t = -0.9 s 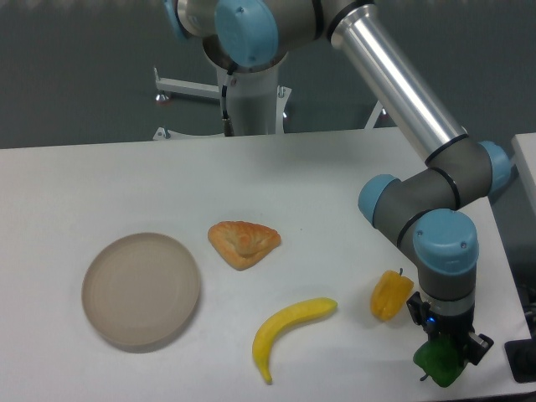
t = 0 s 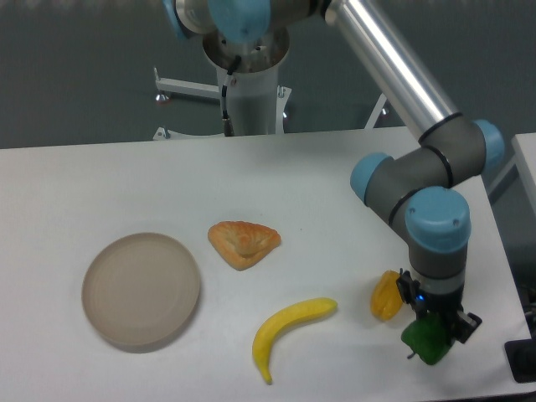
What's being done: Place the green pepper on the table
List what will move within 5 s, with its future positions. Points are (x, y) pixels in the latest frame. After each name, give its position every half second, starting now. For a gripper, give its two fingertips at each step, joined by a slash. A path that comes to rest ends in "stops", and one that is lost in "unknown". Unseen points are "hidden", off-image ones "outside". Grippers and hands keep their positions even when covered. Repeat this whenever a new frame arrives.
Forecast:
green pepper: (428, 338) (415, 286) (394, 238) (358, 216) (347, 213) (336, 211) (332, 211) stops
gripper: (444, 336)/(432, 328) (429, 281)/(417, 273) (409, 237)/(399, 229) (366, 214)/(358, 206) (356, 213)/(347, 205) (347, 211)/(339, 203) (343, 211)/(334, 202) (339, 213)/(331, 204) (338, 213)/(329, 205) (342, 216)/(328, 203) (359, 222)/(328, 194)

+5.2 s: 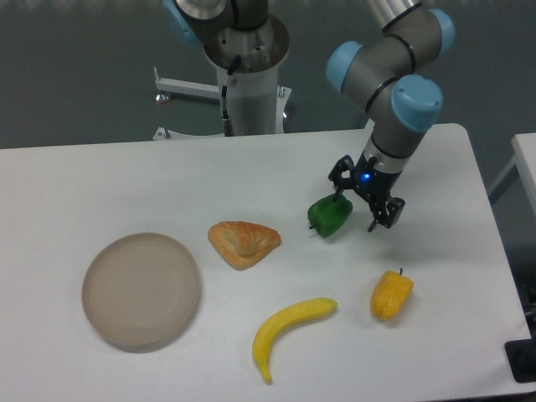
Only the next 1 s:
gripper: (366, 225)/(334, 197) (389, 256)/(354, 227) (395, 265)/(358, 236)

